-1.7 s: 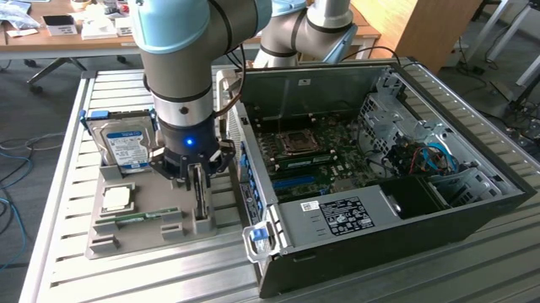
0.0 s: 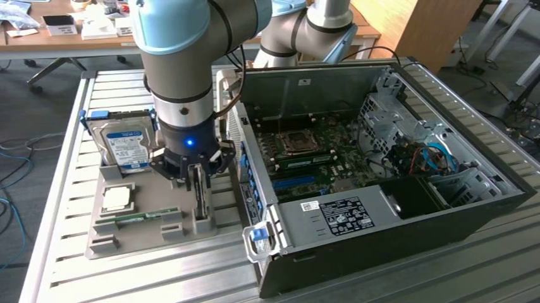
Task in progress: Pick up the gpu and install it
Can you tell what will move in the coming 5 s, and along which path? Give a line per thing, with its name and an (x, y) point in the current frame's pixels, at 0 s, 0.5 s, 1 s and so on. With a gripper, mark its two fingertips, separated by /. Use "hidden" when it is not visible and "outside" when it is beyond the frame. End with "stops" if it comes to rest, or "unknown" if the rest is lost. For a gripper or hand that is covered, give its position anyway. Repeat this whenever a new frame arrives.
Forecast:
graphics card: (199, 190) (199, 190) (199, 190) (199, 190) (199, 189) (199, 188) (199, 186) (199, 186) (199, 185) (198, 183) (198, 178)
gripper: (207, 182)/(189, 185) (207, 182)/(189, 185) (205, 183)/(191, 184) (205, 183)/(191, 184) (203, 183)/(193, 184) (202, 180)/(193, 181) (202, 178)/(193, 180) (202, 178)/(193, 180) (202, 177)/(192, 178) (202, 175)/(192, 176) (201, 172)/(192, 173)

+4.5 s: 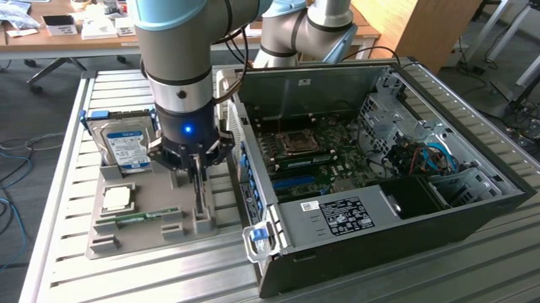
graphics card: (198, 183) (198, 178) (197, 173) (196, 169) (195, 164) (194, 158) (194, 152) (193, 148) stops
gripper: (202, 175)/(192, 176) (201, 172)/(192, 173) (201, 168)/(191, 169) (200, 163)/(190, 164) (200, 156)/(189, 157) (199, 150)/(188, 151) (198, 144)/(187, 145) (198, 139)/(186, 140) stops

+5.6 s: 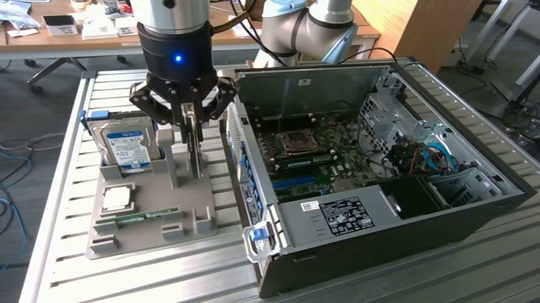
graphics card: (192, 144) (192, 144) (192, 143) (192, 141) (192, 137) (191, 132) (190, 126) (190, 121) (189, 117) (189, 113) (189, 111)
gripper: (198, 136)/(186, 138) (198, 136)/(186, 138) (198, 136)/(186, 138) (197, 134)/(186, 135) (197, 130)/(185, 131) (196, 125)/(184, 126) (196, 119)/(183, 120) (195, 115)/(183, 116) (195, 112)/(182, 113) (194, 108)/(182, 109) (194, 107)/(182, 108)

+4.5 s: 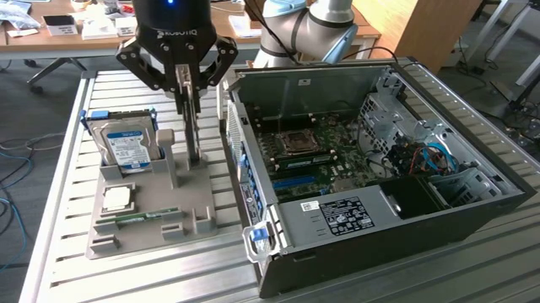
graphics card: (189, 113) (189, 111) (190, 110) (193, 110) (197, 110) (200, 109) (207, 109) (216, 108) (225, 107) (236, 105) (247, 105)
gripper: (194, 108)/(182, 109) (194, 107)/(182, 108) (194, 106)/(182, 107) (197, 106)/(184, 107) (200, 106)/(188, 107) (205, 105)/(193, 106) (212, 104)/(199, 105) (219, 103)/(207, 104) (228, 102)/(216, 103) (239, 101)/(228, 102) (251, 100)/(240, 101)

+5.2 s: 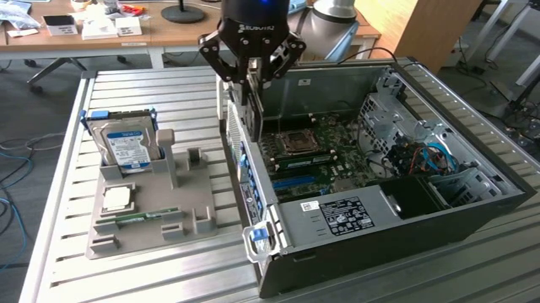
graphics card: (253, 104) (263, 104) (272, 103) (280, 103) (288, 102) (296, 102) (303, 102) (309, 101) (315, 101) (320, 100) (323, 99)
gripper: (255, 100)/(243, 101) (265, 99)/(253, 99) (274, 98)/(263, 98) (283, 97)/(272, 98) (291, 96)/(280, 97) (298, 95)/(288, 96) (305, 94)/(294, 95) (311, 94)/(301, 95) (317, 93)/(307, 94) (323, 92)/(313, 93) (326, 92)/(316, 93)

